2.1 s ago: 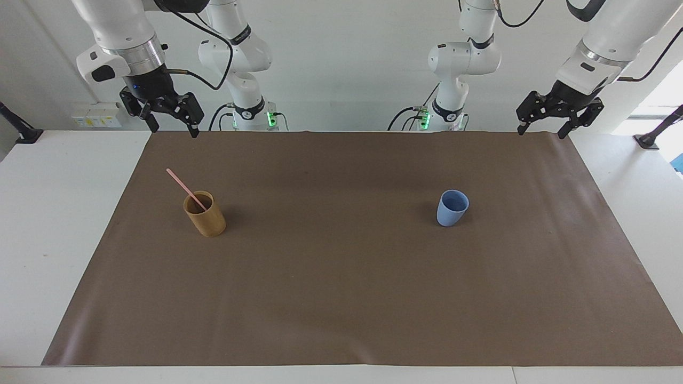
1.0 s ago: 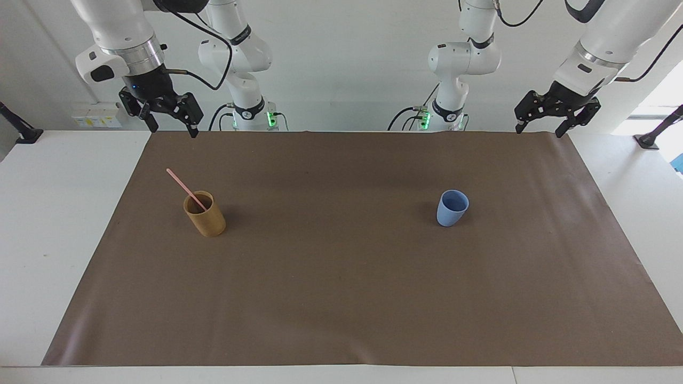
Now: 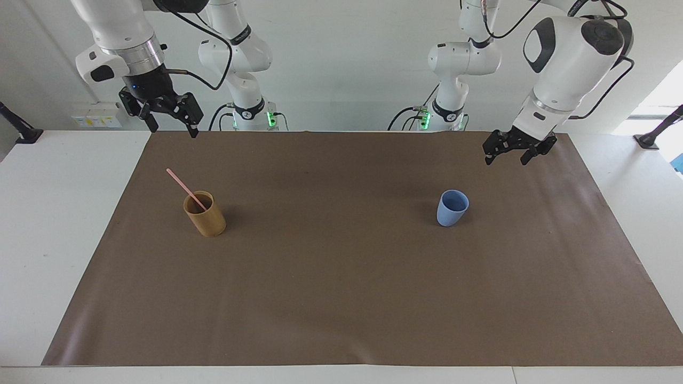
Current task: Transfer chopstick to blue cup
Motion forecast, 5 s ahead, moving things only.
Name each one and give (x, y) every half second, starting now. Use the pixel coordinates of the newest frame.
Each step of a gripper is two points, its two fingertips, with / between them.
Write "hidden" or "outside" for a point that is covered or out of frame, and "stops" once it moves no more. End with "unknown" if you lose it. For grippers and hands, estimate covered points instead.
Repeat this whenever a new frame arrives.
blue cup: (452, 208) (452, 208) (452, 208) (453, 208) (455, 199) (410, 183) (359, 187) (345, 194) (344, 198) stops
robot's left gripper: (490, 163)/(523, 162) (471, 188)/(500, 184) (455, 206)/(482, 202) (454, 209)/(468, 206) (468, 202)/(469, 202) (422, 177)/(423, 177) (362, 188)/(364, 188) (355, 193)/(356, 193) (355, 198)/(356, 198) stops

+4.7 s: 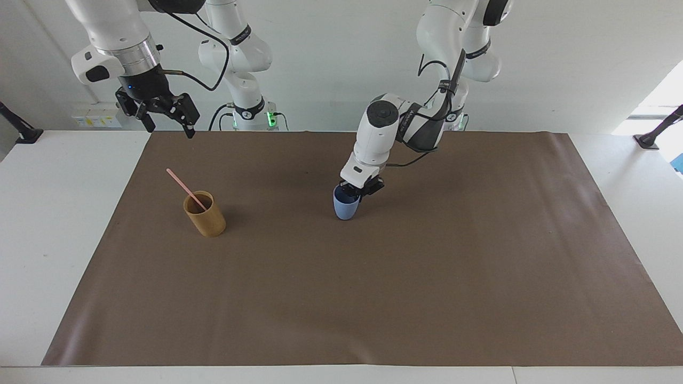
robot's left gripper: (356, 202)/(357, 202) (352, 202)/(363, 201) (373, 186)/(402, 184) (435, 167)/(467, 167) (492, 161)/(524, 162) (521, 138)/(556, 138) (522, 134)/(558, 133) (526, 131)/(562, 130) stops
robot's right gripper: (153, 130)/(190, 135) (153, 130)/(190, 135) (154, 130)/(191, 136) (152, 137)/(188, 141) (152, 161)/(185, 164) (165, 168)/(187, 169) (168, 174)/(181, 173) (166, 175)/(179, 174) (159, 178)/(173, 177) (169, 179)/(172, 179) (170, 174)/(173, 173)

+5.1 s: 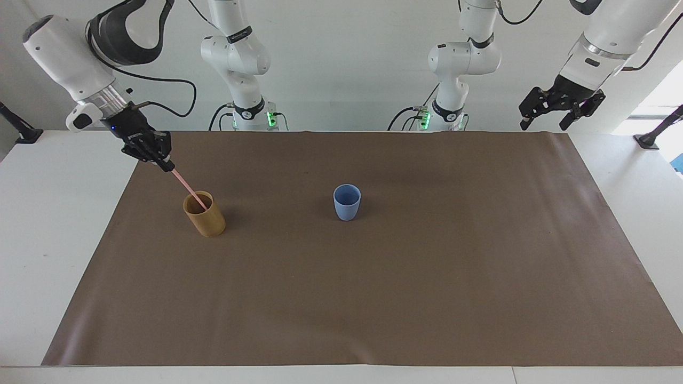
pink chopstick: (193, 194) (220, 158) (291, 152) (333, 152) (340, 169) (340, 185) stops
robot's right gripper: (170, 169)/(172, 168) (203, 127)/(207, 127) (276, 122)/(280, 122) (322, 120)/(325, 120) (327, 134)/(331, 134) (324, 139)/(333, 139) (298, 139)/(326, 136) (237, 123)/(272, 125) (225, 122)/(262, 125) (191, 122)/(230, 125) (178, 122)/(217, 124)

